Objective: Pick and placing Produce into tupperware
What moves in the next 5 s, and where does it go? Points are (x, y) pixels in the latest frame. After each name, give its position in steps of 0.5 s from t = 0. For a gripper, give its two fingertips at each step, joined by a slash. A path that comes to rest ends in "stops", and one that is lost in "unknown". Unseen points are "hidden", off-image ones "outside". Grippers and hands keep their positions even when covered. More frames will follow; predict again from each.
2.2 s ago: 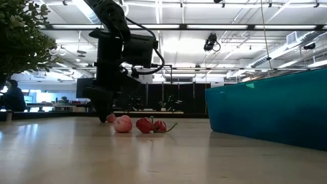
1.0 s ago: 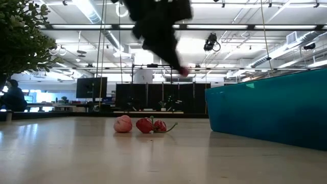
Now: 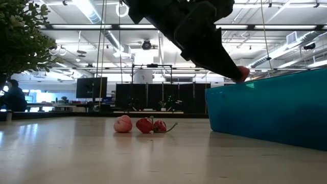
small red pepper: (159, 126) (159, 126) (159, 126) (159, 126) (159, 126) (159, 126) (159, 126) (157, 126) (155, 125) (154, 124) (153, 121)
robot's left gripper: (237, 75)/(238, 75) (234, 74)/(236, 76) (157, 51)/(154, 56) (105, 21)/(106, 22) (95, 12)/(97, 13) stops
robot's right gripper: outside outside/(215, 1) (216, 17)/(221, 19) (172, 12)/(173, 24) (156, 81)/(157, 90) (156, 97)/(154, 103) (157, 120)/(155, 120) (148, 110)/(147, 110) (154, 115)/(153, 115) (153, 125)/(152, 124) (149, 119)/(150, 119)

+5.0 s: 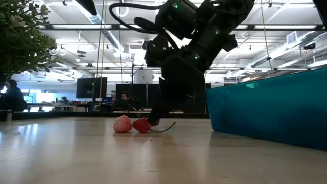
long-stemmed red pepper: (143, 125) (143, 125) (143, 125) (143, 125) (143, 125) (143, 125) (143, 125) (143, 125) (143, 125) (168, 110) (218, 45)
small red pepper: (153, 121) (182, 76) hidden hidden hidden hidden hidden hidden hidden hidden hidden
robot's right gripper: (149, 119)/(150, 119) (176, 83)/(176, 83) (246, 74)/(246, 74) (253, 100)/(251, 100) (225, 63)/(224, 69) (159, 64)/(159, 71) (135, 104)/(136, 110) (141, 117)/(142, 121) (140, 130)/(140, 130) (167, 115)/(167, 116) (217, 48)/(217, 49)

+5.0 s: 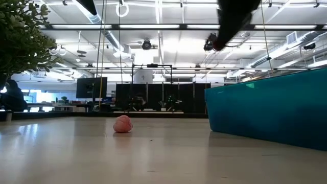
round pink fruit: (123, 124) (123, 124) (123, 124) (123, 124) (123, 124) (128, 114) (160, 85) (240, 51) hidden hidden hidden
long-stemmed red pepper: (218, 45) (244, 70) hidden hidden hidden hidden hidden hidden hidden hidden hidden
robot's left gripper: (96, 14)/(97, 14) (96, 14)/(97, 14) (96, 14)/(97, 14) (96, 14)/(97, 14) (96, 14)/(97, 14) (96, 14)/(97, 14) (96, 14)/(97, 14) (96, 14)/(96, 14) (96, 14)/(97, 14) (92, 10)/(92, 11) outside
robot's right gripper: (217, 48)/(217, 49) (252, 81)/(248, 81) (181, 58)/(181, 60) (136, 91)/(132, 91) (120, 119)/(116, 117) (119, 123)/(119, 121) (153, 75)/(153, 77) (248, 50)/(248, 54) (273, 97)/(267, 94) (258, 27)/(253, 37) outside

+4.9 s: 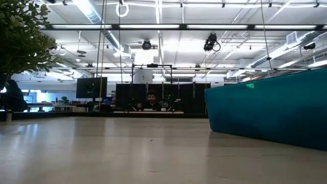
robot's left gripper: (60, 3)/(60, 3) outside (86, 16)/(86, 15) (90, 21)/(90, 21) (92, 28)/(92, 28) (93, 55)/(93, 55) (92, 61)/(92, 61) stops
robot's right gripper: outside outside outside outside (288, 3)/(266, 21) (275, 30)/(260, 46) (274, 37)/(260, 53) stops

